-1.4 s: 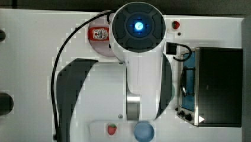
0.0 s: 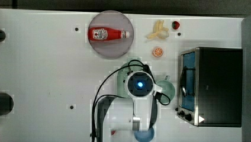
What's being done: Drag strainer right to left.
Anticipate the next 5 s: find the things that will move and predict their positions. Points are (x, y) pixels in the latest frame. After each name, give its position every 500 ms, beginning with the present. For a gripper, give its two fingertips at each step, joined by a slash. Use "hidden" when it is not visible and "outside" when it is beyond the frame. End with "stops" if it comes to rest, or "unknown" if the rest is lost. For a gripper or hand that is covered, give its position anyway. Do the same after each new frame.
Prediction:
green oval strainer: (134, 86) (134, 86) (133, 85) (127, 85) (121, 85) (108, 86) (97, 86) (84, 85) (73, 82) (64, 82) (61, 82)
gripper: (139, 97)/(132, 80) (133, 92)/(129, 76) (129, 92)/(127, 77) (121, 94)/(120, 78) (109, 95)/(109, 79) (96, 93)/(96, 77) (84, 92)/(84, 76) (73, 91)/(74, 76) (61, 88)/(63, 72) (53, 88)/(54, 73) (51, 91)/(52, 75)

